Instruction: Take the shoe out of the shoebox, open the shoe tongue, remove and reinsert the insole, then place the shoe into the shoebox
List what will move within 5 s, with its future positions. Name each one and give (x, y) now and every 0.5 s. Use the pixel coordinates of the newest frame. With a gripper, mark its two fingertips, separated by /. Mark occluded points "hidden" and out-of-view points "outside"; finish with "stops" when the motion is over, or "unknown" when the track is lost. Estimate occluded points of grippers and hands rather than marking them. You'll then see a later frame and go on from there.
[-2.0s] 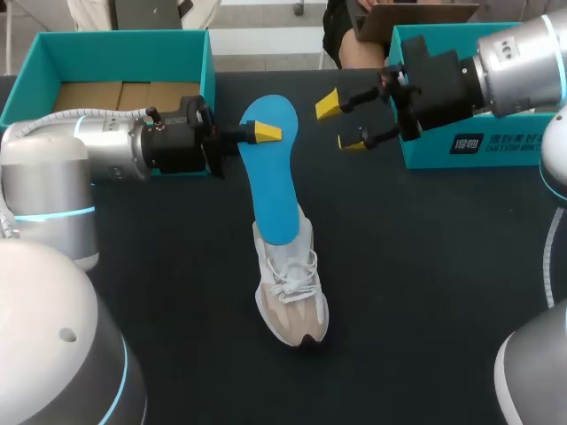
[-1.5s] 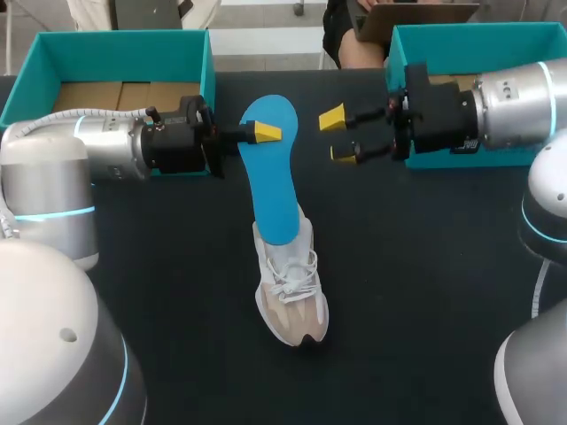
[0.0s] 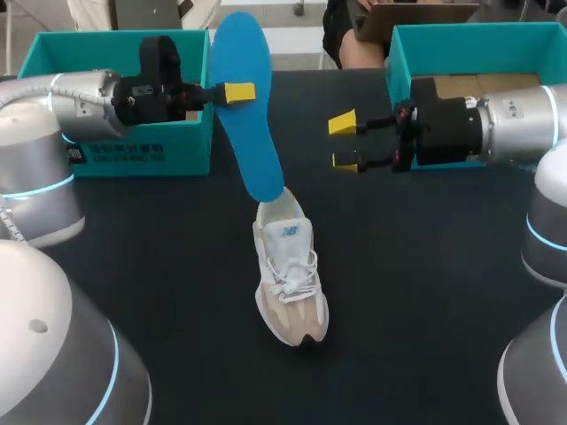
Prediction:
blue and black insole: (248, 104) (249, 87) (242, 84) (240, 89) (241, 93) (250, 106) (267, 129) (281, 131) (288, 131) (289, 135) (305, 132)
robot's left gripper: (255, 94)/(254, 94) (260, 90)/(259, 92) (255, 92)/(255, 95) (255, 98)/(255, 101) (256, 99)/(255, 103) (258, 107)/(257, 110) (276, 140)/(276, 142) (294, 141)/(294, 143) (300, 137)/(300, 139) (301, 141)/(301, 144) (265, 118)/(263, 156)
robot's right gripper: (328, 134)/(332, 163) (328, 134)/(332, 163) (329, 134)/(333, 163) (328, 134)/(332, 163) (328, 134)/(332, 163) (328, 134)/(332, 163) (310, 136)/(316, 169) (282, 145)/(285, 166) (278, 152)/(280, 166) (278, 160)/(278, 162) (293, 157)/(293, 158)

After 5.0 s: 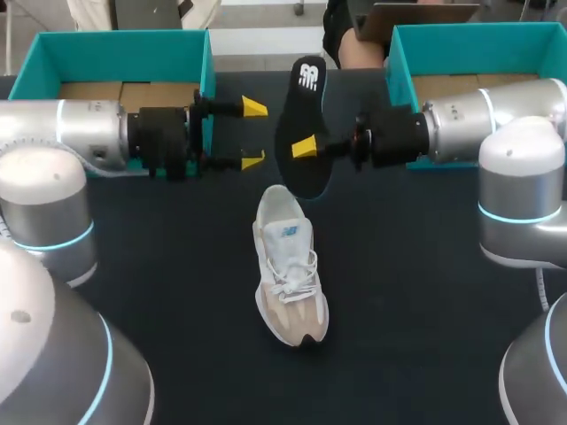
blue and black insole: (305, 132) (314, 109) (311, 106) (310, 106) (299, 117) (287, 130) (275, 143) (279, 151) (284, 161) (283, 178) (281, 191)
robot's left gripper: (265, 118)/(263, 156) (238, 152)/(228, 202) (236, 167)/(224, 214) (240, 168)/(226, 212) (236, 198)/(228, 240) (246, 213)/(240, 255) (251, 210)/(246, 252) (255, 208)/(251, 250) stops
robot's right gripper: (293, 157)/(293, 158) (302, 150)/(302, 150) (299, 150)/(299, 149) (299, 151)/(299, 150) (288, 158)/(288, 157) (271, 179)/(271, 178) (265, 182)/(265, 181) (269, 189)/(269, 188) (276, 198)/(276, 197) (273, 218)/(273, 217) (268, 235)/(268, 234)

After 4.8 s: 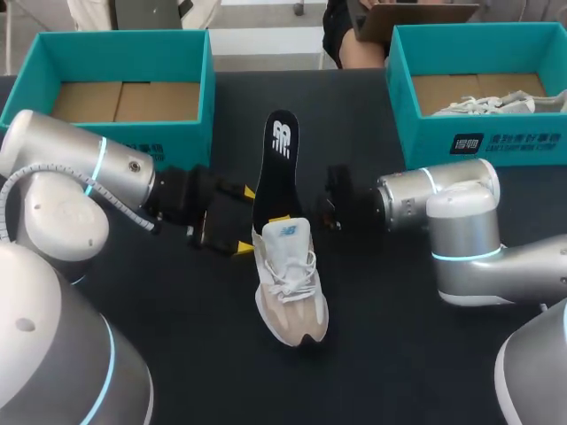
blue and black insole: (281, 190) (281, 191) (282, 192) (282, 195) (284, 208) (285, 215) (286, 218) (287, 227) (288, 235) (288, 240) (289, 246)
robot's right gripper: (269, 230)/(269, 229) (269, 236)/(269, 236) (271, 229)/(270, 224) (271, 211)/(270, 209) (272, 236)/(271, 236) (273, 229)/(273, 226) (272, 218)/(272, 215) (269, 242)/(268, 242) (270, 232)/(270, 230) (272, 221)/(272, 219) (268, 242)/(268, 241)

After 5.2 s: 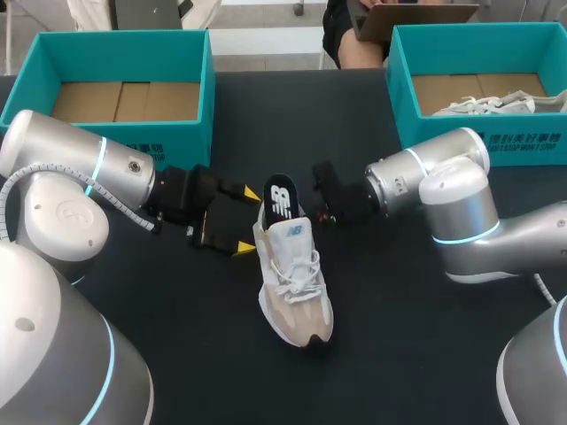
blue and black insole: (289, 248) (291, 246) (293, 251) (294, 257) (293, 257) (293, 257) (294, 265) stops
robot's right gripper: (267, 241)/(267, 241) (272, 229)/(272, 228) (277, 229)/(277, 229) (275, 244)/(275, 244) (275, 232)/(276, 233) (278, 219)/(279, 220) (275, 232)/(275, 232) (271, 232)/(272, 233) (267, 217)/(268, 217) (269, 197)/(270, 196) (271, 185)/(272, 185)

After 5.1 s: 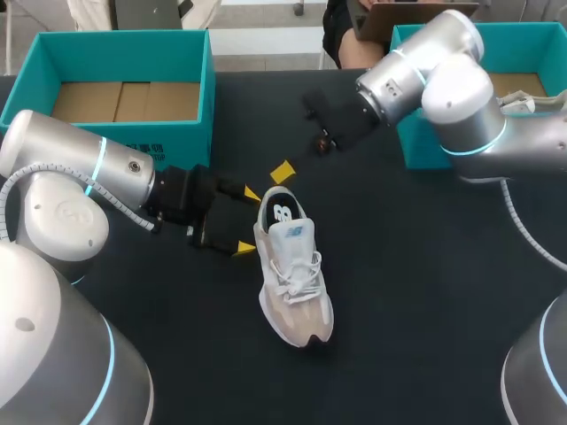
robot's left gripper: (257, 208)/(253, 250) (236, 192)/(231, 234) (212, 180)/(209, 223) (202, 169)/(195, 211) stops
robot's right gripper: (274, 184)/(275, 184) (291, 186)/(292, 186) (297, 194)/(297, 194) (300, 196)/(300, 196) (303, 191)/(303, 191) (285, 196)/(285, 196) (286, 202)/(286, 202) (292, 218)/(292, 218) (291, 228)/(291, 228) (297, 234)/(297, 234) (289, 248)/(289, 248)

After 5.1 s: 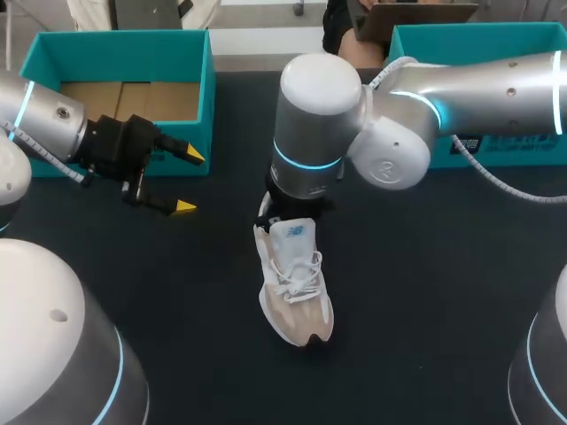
robot's right gripper: (289, 248)/(289, 248) (287, 225)/(287, 225) (282, 230)/(282, 230) (278, 227)/(278, 227) (278, 231)/(278, 231) (282, 230)/(282, 230) (290, 234)/(290, 234) (292, 239)/(292, 239) (291, 247)/(291, 247) (277, 252)/(303, 246) (263, 252)/(309, 241)

